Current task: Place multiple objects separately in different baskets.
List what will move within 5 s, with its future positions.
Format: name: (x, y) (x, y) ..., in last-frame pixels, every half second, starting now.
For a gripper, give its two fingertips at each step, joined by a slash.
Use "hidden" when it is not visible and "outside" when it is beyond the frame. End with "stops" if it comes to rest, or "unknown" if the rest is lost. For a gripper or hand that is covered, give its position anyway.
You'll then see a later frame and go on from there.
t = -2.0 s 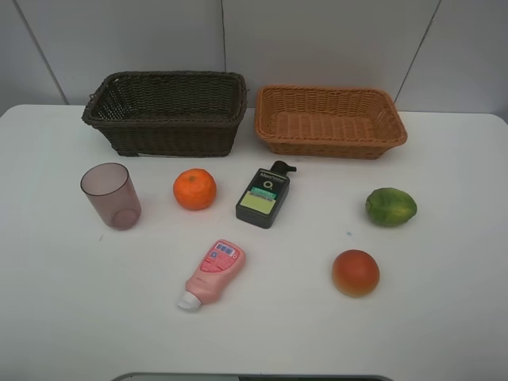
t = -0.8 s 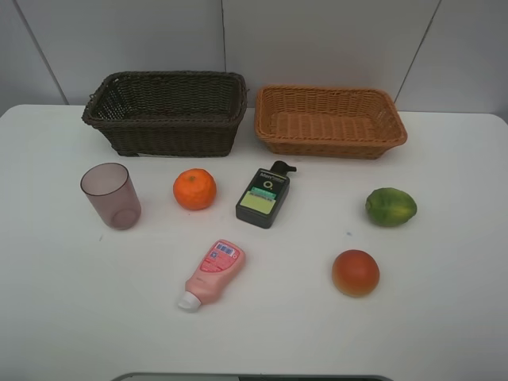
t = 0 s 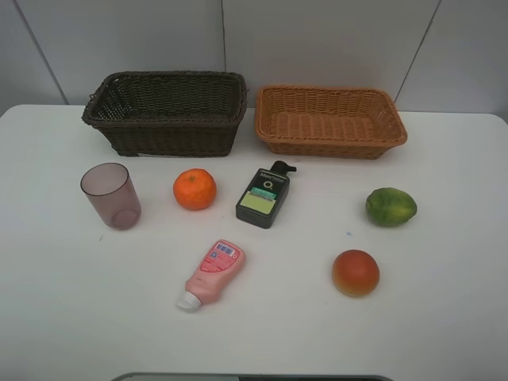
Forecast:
black robot gripper: outside outside outside (471, 161)/(502, 170) (411, 169)/(474, 178) (370, 179)/(430, 189) (367, 190)/(425, 198) (364, 194)/(422, 203) (362, 200)/(420, 208) (360, 206)/(417, 214) (360, 213)/(412, 221)

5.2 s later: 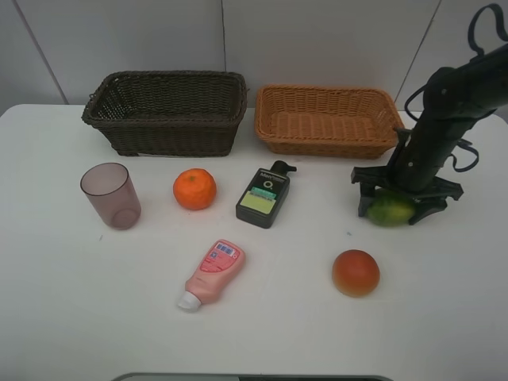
green mango: (391, 207) (391, 206) (397, 171) (404, 136) (392, 121) (369, 117) (346, 113) (339, 117) stops
black robot gripper: (360, 216)/(410, 224) (361, 215)/(411, 223) (366, 182)/(418, 189) (370, 149)/(426, 156) (360, 134)/(413, 139) (341, 128)/(388, 132) (322, 122)/(364, 124) (317, 121)/(359, 123) (316, 105)/(362, 107) (321, 112)/(375, 114) (330, 175)/(391, 178)

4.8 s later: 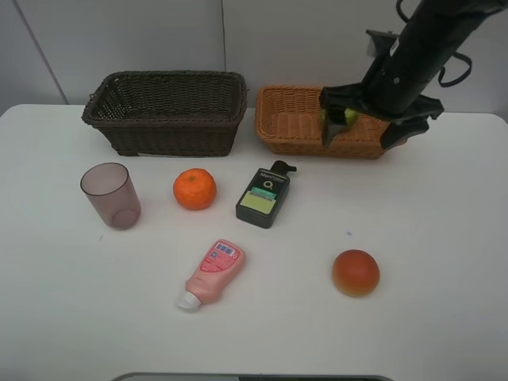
round reddish-brown bun: (356, 273) (356, 273) (356, 273) (356, 273) (356, 273) (356, 273) (359, 275) (359, 274) (361, 270) (356, 211) (341, 166)
black robot gripper: (325, 146)/(383, 149) (336, 217)/(401, 218) (332, 235)/(396, 237) (327, 253)/(391, 257) (325, 272)/(388, 276) (327, 279)/(386, 281) (334, 279)/(382, 280) (334, 278)/(382, 279) (335, 275)/(384, 276) (331, 218)/(380, 216) (318, 174)/(363, 170)

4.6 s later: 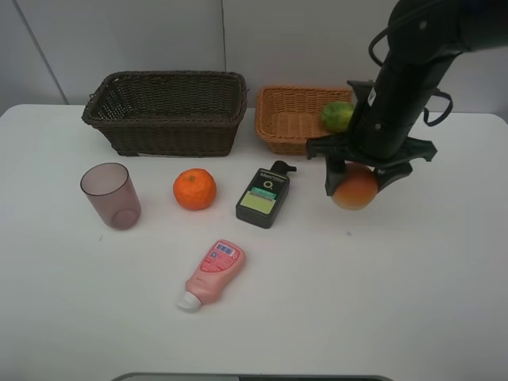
round reddish-brown bun: (354, 187) (335, 158) (317, 129) (298, 100) (291, 101) (284, 103) (281, 104) (281, 104) (281, 104) hidden hidden
black robot gripper: (329, 195)/(378, 191) (313, 165)/(357, 162) (297, 135)/(337, 133) (281, 105)/(316, 104) (272, 98)/(314, 99) (263, 92)/(312, 95) (251, 106)/(307, 111) (241, 134)/(301, 140) (241, 156)/(300, 166) (240, 185)/(297, 199) (240, 190)/(295, 203)

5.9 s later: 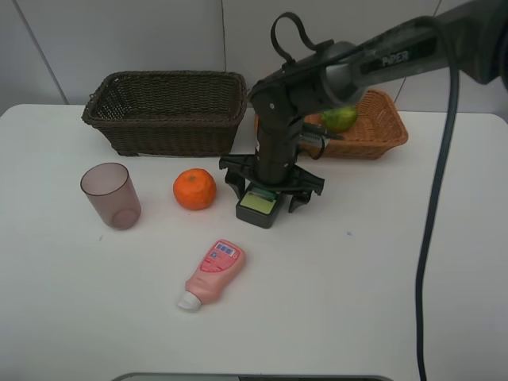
black pump bottle: (264, 195) (265, 196) (265, 196) (264, 186) (264, 143) (244, 80) (220, 61) (200, 63) (193, 74) (189, 86) (189, 117)
black robot gripper: (240, 201)/(290, 212) (244, 201)/(285, 211) (245, 202)/(284, 211) (243, 192)/(283, 202) (239, 160)/(291, 153) (223, 97)/(267, 85) (205, 84)/(238, 64) (193, 93)/(213, 70) (187, 104)/(205, 80) (182, 117)/(201, 91) (179, 113)/(197, 86)

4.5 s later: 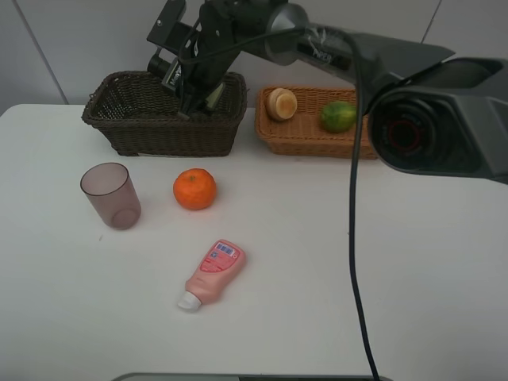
black pump bottle: (189, 85) (189, 116) stops
black robot gripper: (182, 117)/(202, 91) (179, 114)/(197, 86) (182, 93)/(199, 79) (194, 87)/(233, 66) (235, 101)/(288, 89) (298, 125)/(357, 120) outside outside outside outside outside

